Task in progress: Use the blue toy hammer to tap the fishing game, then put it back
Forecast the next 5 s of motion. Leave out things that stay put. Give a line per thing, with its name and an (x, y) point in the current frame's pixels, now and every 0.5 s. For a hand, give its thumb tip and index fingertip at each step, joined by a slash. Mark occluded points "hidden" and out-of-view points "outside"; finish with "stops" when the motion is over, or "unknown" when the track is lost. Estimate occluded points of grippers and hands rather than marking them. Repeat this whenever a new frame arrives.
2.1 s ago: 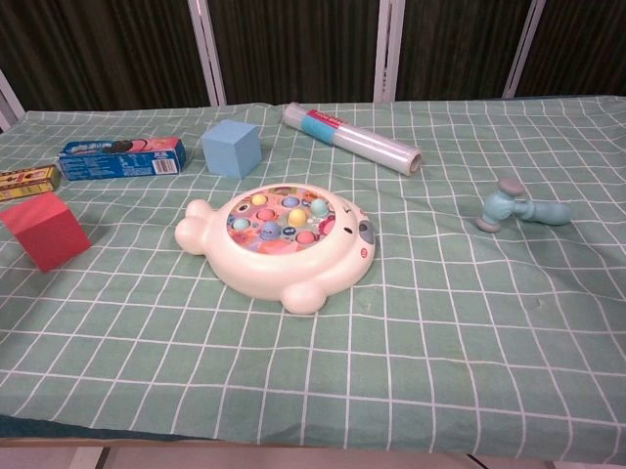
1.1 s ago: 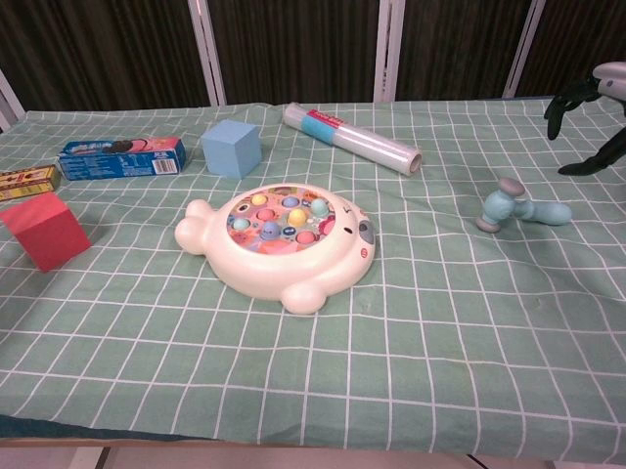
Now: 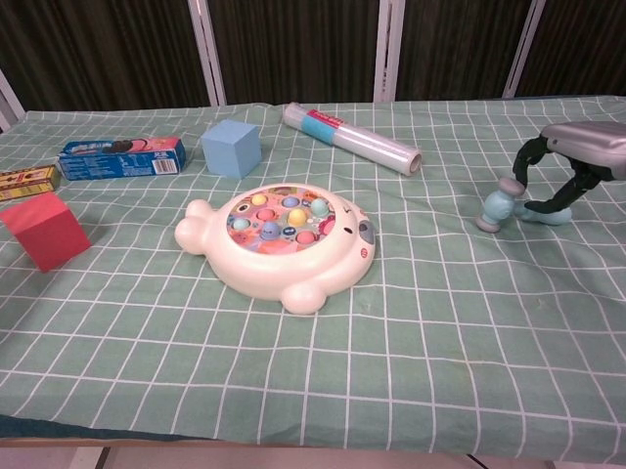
blue toy hammer: (520, 207) (520, 207) (519, 206) (518, 207) (518, 208) (517, 210) (516, 210) (511, 202) (484, 155) (376, 108) (298, 155)
right five-fingered robot hand: (525, 204)/(521, 188) (518, 210)/(514, 192) (514, 210)/(512, 195) (511, 211)/(511, 198) (511, 213)/(511, 198) (507, 215)/(516, 203) (505, 216)/(515, 204) (502, 209)/(511, 196) (476, 163)/(486, 149) (364, 121)/(370, 103) (289, 166)/(284, 148)

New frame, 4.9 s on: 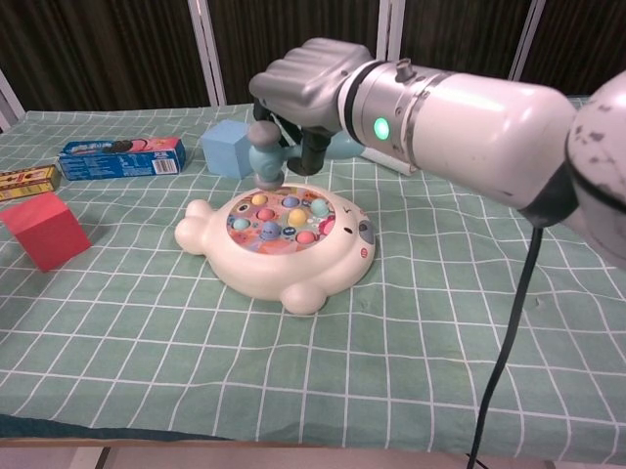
blue toy hammer: (297, 151) (303, 175) (299, 191) (301, 198) (307, 178) (323, 183) (337, 169) (350, 175) (365, 154) (437, 141) (500, 190)
right five-fingered robot hand: (289, 163)/(284, 145) (292, 187)/(288, 168) (292, 201)/(287, 183) (294, 208)/(289, 189) (299, 188)/(295, 170) (316, 194)/(311, 176) (328, 180)/(325, 161) (339, 183)/(335, 166) (354, 164)/(351, 146) (428, 150)/(438, 133) (490, 197)/(501, 183)

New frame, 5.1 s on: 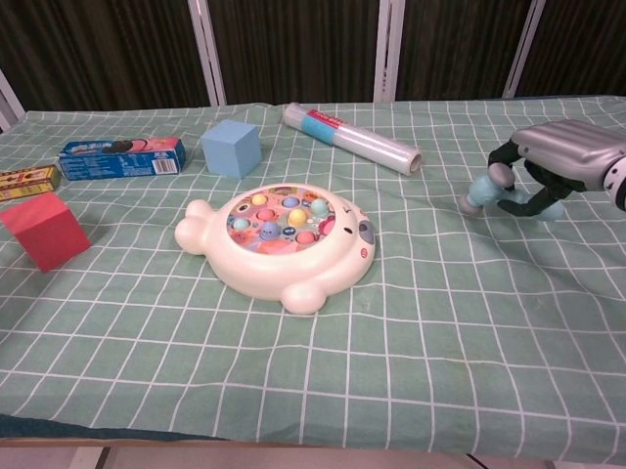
blue toy hammer: (509, 196) (506, 209) (510, 215) (517, 215) (526, 217) (533, 217) (536, 217) (538, 215) (537, 213) (534, 211) (530, 201)
right five-fingered robot hand: (499, 203)/(510, 190) (497, 215)/(503, 198) (496, 221)/(510, 207) (502, 221)/(516, 208) (507, 223)/(525, 208) (511, 224)/(533, 209) (515, 226)/(536, 209) (517, 225)/(536, 208) (516, 222)/(535, 205) (531, 220)/(541, 201) (528, 207)/(540, 192)

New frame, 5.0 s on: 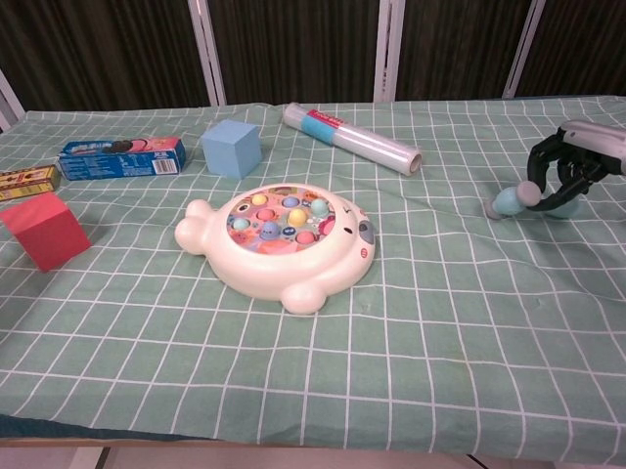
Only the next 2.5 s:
blue toy hammer: (530, 201) (531, 199) (537, 197) (541, 195) stops
right five-fingered robot hand: (528, 207)/(540, 192) (532, 200)/(546, 186) (541, 196)/(557, 182) (546, 192)/(563, 177) (550, 186)/(565, 171) (557, 182)/(570, 166)

